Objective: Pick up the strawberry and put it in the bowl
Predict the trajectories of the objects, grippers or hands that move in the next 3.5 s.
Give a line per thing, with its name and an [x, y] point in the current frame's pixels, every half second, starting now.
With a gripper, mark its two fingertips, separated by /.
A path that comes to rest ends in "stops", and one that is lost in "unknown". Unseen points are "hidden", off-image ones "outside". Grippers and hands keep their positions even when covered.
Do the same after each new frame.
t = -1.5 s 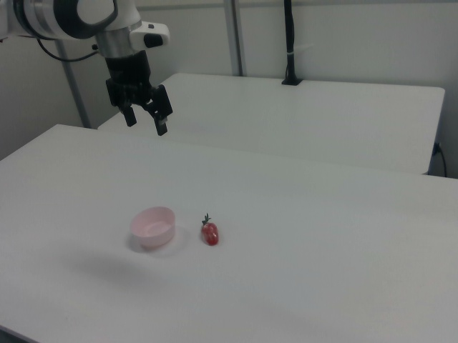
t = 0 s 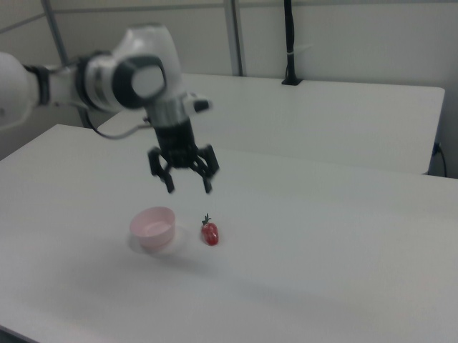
red strawberry: [210, 232] [210, 232] [211, 233] [200, 224] [179, 209] [170, 216] [160, 222] [152, 229]
gripper: [209, 192]/[175, 192] [234, 226]/[200, 227] [233, 234]/[201, 235] [215, 232]/[201, 231] [187, 211]/[173, 211] [167, 217]/[153, 215] [172, 207]/[143, 203] [168, 155]/[138, 149]

